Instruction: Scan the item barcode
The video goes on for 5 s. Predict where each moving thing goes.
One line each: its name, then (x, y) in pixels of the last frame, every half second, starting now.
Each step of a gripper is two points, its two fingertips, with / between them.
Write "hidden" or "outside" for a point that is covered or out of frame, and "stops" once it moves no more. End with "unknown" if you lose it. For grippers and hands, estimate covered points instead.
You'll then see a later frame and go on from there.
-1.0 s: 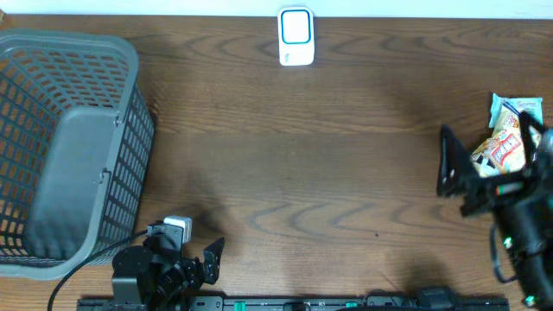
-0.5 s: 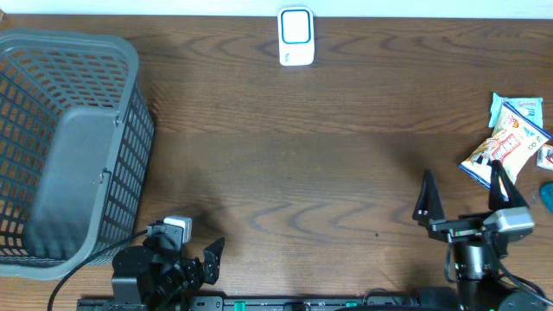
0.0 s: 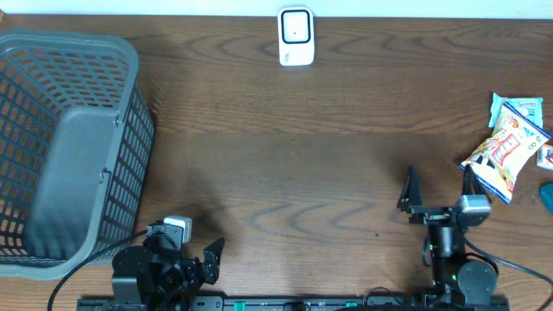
robot's left gripper: (183, 231)/(222, 240) (183, 231)/(222, 240) (183, 231)/(222, 240) (183, 231)/(222, 240) (183, 231)/(222, 240) (182, 225)/(222, 235) (157, 171)/(204, 179) (156, 173)/(202, 180) (150, 174)/(197, 178) stops
robot's right gripper: (413, 167)/(465, 165) (407, 175)/(454, 177) stops

